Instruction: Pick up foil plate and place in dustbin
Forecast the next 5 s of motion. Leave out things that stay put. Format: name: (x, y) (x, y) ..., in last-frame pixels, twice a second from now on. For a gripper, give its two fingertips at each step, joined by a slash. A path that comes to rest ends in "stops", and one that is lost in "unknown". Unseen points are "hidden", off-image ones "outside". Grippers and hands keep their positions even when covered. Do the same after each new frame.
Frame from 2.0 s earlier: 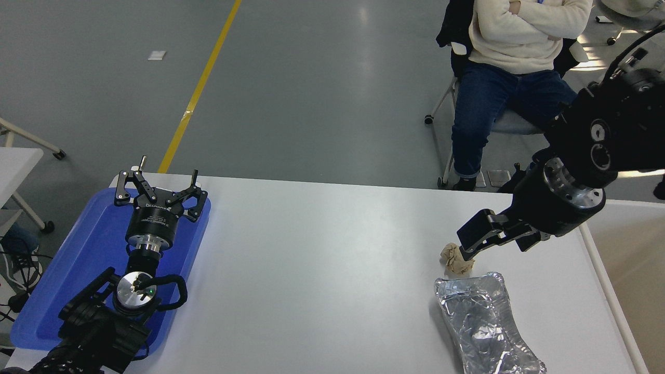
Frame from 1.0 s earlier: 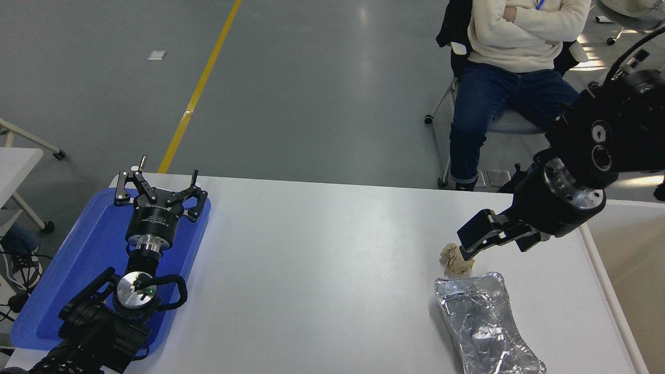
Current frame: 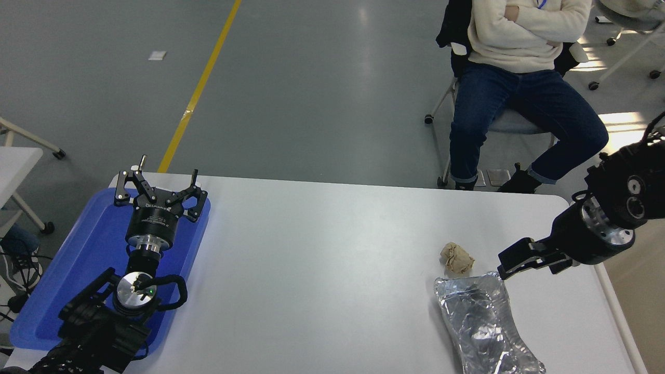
crumpled foil plate: (485, 327) (485, 327) (485, 327) (486, 327) (489, 326) (496, 317) (511, 293) (526, 258) (535, 243) (566, 245) (613, 239)
right gripper: (502, 274)/(552, 270) (499, 302)/(538, 297) (496, 329)/(521, 326) (498, 333)/(516, 332) (505, 326)/(508, 331) (513, 314)/(516, 318) (529, 287)/(532, 291) (544, 251)/(547, 255) (554, 234)/(557, 238) (588, 237)/(591, 242) (612, 238)/(615, 242)

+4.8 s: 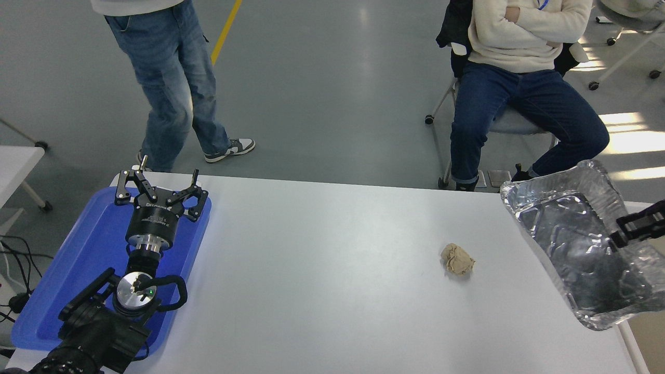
crumpled foil plate: (588, 245) (648, 229) hidden hidden (659, 243) (651, 262) hidden hidden hidden hidden hidden
right gripper: (612, 238)/(615, 242) outside outside outside outside outside outside (640, 249)/(647, 258) (600, 233)/(609, 241) (547, 245)/(559, 250) (467, 237)/(512, 235)

